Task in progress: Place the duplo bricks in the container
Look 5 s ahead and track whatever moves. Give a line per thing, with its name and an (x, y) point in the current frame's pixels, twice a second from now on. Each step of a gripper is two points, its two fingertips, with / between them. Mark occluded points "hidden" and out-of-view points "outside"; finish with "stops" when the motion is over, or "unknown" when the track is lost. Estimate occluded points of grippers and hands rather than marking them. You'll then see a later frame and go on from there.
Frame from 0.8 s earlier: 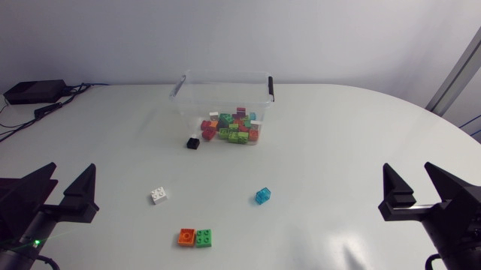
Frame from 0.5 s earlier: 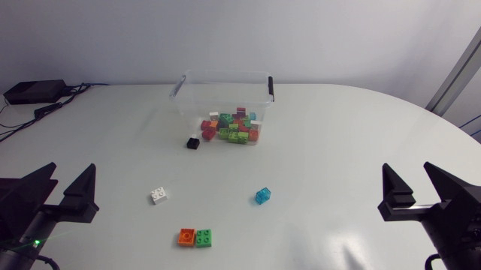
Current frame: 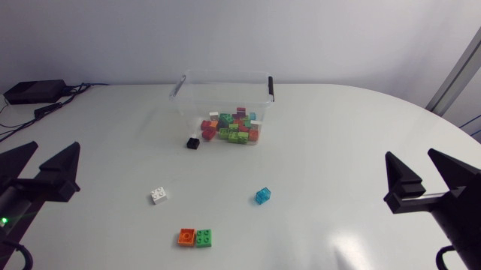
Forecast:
white duplo brick: (159, 196) (159, 196) (159, 196) (159, 196) (162, 174) (166, 146) (170, 107) (190, 81) (196, 92) (197, 112) (198, 128)
translucent blue duplo brick: (262, 196) (262, 196) (262, 196) (262, 196) hidden hidden (262, 196) (263, 171) (258, 139) (250, 107) (244, 81)
robot's left gripper: (41, 146)/(85, 148) (100, 142)/(133, 149) (138, 173)/(157, 193) (149, 189)/(160, 207) (155, 194)/(159, 203) (160, 161)/(164, 169) (166, 109)/(173, 115) (188, 86)/(196, 89) (195, 75)/(205, 78) (143, 78)/(169, 83) (151, 121)/(176, 129)
robot's right gripper: (380, 156)/(424, 153) (355, 138)/(394, 134) (335, 164)/(367, 154) (301, 195)/(325, 173) (278, 206)/(299, 184) (257, 206)/(277, 188) (257, 203)/(270, 192) (264, 180)/(272, 174) (257, 144)/(266, 139) (247, 96)/(256, 92) (242, 83)/(251, 80)

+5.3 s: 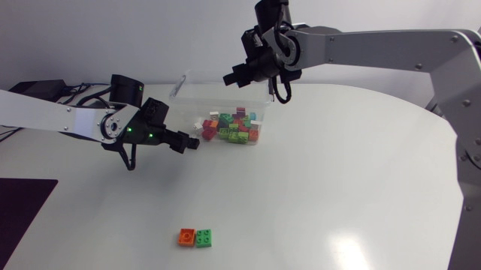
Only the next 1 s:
robot's left gripper: (169, 135)/(192, 145) (183, 145)/(204, 153) (189, 146)/(204, 151)
robot's right gripper: (237, 81)/(247, 78) (250, 75)/(278, 68) (250, 116)/(281, 102)

